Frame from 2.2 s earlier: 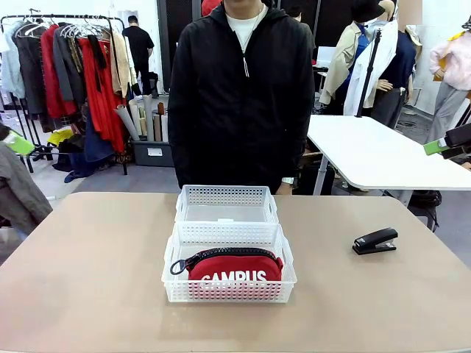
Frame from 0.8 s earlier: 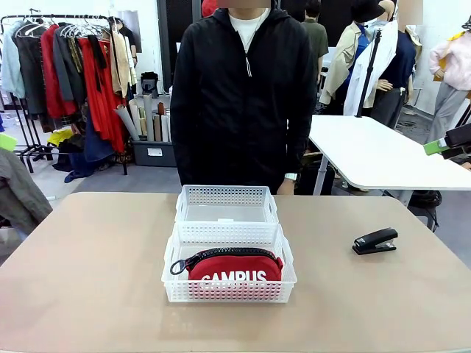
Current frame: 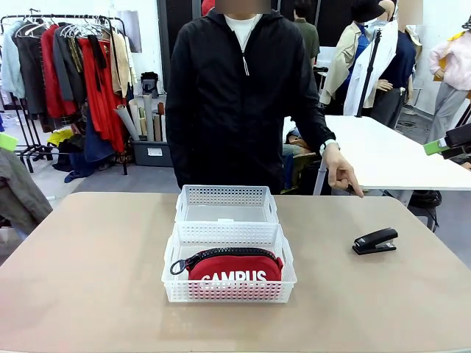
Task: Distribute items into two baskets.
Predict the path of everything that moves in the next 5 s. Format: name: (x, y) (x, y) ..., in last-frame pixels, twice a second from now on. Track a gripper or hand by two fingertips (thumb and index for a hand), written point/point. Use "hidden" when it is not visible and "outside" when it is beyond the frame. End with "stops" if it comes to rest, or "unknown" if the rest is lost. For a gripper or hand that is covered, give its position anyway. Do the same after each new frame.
hand on the right: (332, 185)/(363, 196) (329, 185)/(360, 196) (327, 185)/(358, 196) (325, 186)/(355, 198) (330, 187)/(360, 199) (330, 188)/(359, 200) (331, 189)/(361, 202) (331, 191)/(362, 204) (332, 193)/(362, 206) stops
robot's right gripper: (441, 156)/(425, 150) (441, 156)/(425, 150) (441, 156)/(425, 150) (441, 156)/(425, 150) (426, 159)/(412, 159) (404, 171)/(400, 182) (396, 184)/(406, 200) (398, 204)/(420, 222) (396, 205)/(415, 225) (386, 214)/(403, 234) (380, 219)/(395, 239)

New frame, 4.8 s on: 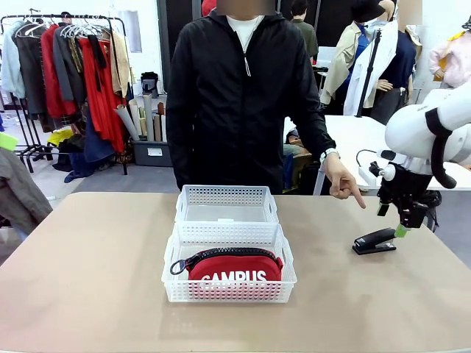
black stapler: (375, 241) (375, 241) (375, 241) (375, 241) (376, 242) (377, 245) (377, 247) (378, 247) (384, 224) (385, 191) (383, 167)
hand on the right: (335, 194)/(364, 207) (333, 195)/(363, 209) (331, 195)/(361, 209) (329, 196)/(358, 210) (320, 197)/(345, 210) (300, 199)/(316, 211) (280, 200)/(286, 211) (273, 201)/(278, 212) (275, 201)/(279, 212) (276, 201)/(280, 212) (279, 202)/(283, 212)
robot's right gripper: (382, 215)/(397, 235) (375, 223)/(389, 242) (374, 229)/(387, 248) (373, 232)/(387, 251) (372, 235)/(385, 253) (373, 242)/(380, 252) (374, 245)/(378, 252) (374, 246)/(379, 252) (380, 221)/(382, 227) (382, 189)/(382, 195) (380, 162)/(380, 169)

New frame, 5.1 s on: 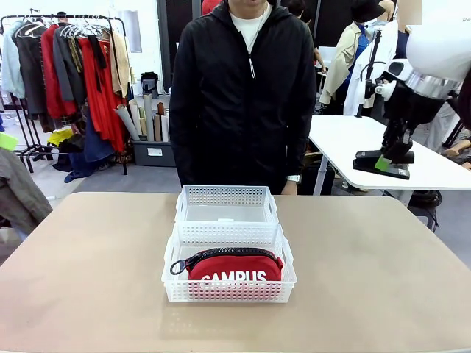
black stapler: (383, 163) (383, 164) (383, 164) (383, 165) (383, 165) (383, 165) (369, 165) (340, 163) (307, 165) (278, 171) (257, 180)
hand on the left: outside outside outside (242, 145)/(238, 158) (238, 150)/(228, 169) (235, 153)/(224, 171) (233, 153)/(223, 171) (233, 153)/(223, 172) (236, 153)/(225, 171) stops
hand on the right: (280, 202)/(284, 213) (278, 202)/(282, 212) (276, 202)/(281, 212) (274, 201)/(279, 211) (271, 200)/(276, 210) (269, 198)/(274, 209) (269, 198)/(274, 208) (268, 198)/(273, 208) (270, 199)/(276, 209) (274, 200)/(279, 211) (275, 201)/(280, 211)
robot's right gripper: (380, 161)/(379, 168) (380, 162)/(380, 169) (380, 162)/(380, 169) (380, 162)/(380, 169) (380, 162)/(380, 169) (380, 162)/(380, 169) (372, 164)/(372, 170) (336, 160)/(336, 166) (306, 162)/(307, 167) (275, 169)/(276, 174) (253, 176)/(254, 181)

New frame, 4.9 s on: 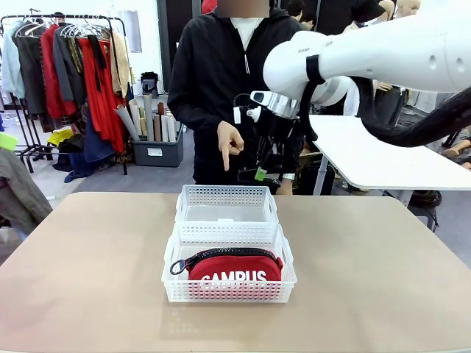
black stapler: (259, 179) (247, 186) (241, 194) (238, 202) (238, 213) (238, 216) stops
robot's right gripper: (257, 174)/(258, 179) (243, 183)/(244, 188) (239, 193)/(240, 199) (236, 202)/(237, 207) (237, 213)/(237, 218) (237, 216)/(237, 221) (237, 216)/(237, 221) (236, 213)/(237, 221) (238, 205)/(238, 219) (249, 185)/(249, 199) (258, 184)/(259, 198)

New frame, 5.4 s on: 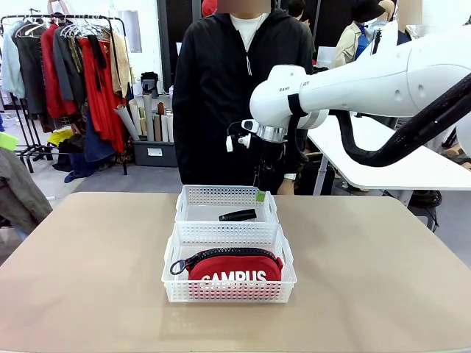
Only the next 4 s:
robot's right gripper: (258, 187)/(259, 201) (258, 186)/(258, 200) (258, 186)/(258, 200) (260, 184)/(260, 198) (284, 163)/(281, 175) (333, 164)/(328, 171) (377, 159)/(371, 156) (405, 171)/(402, 166) (423, 179)/(419, 177)

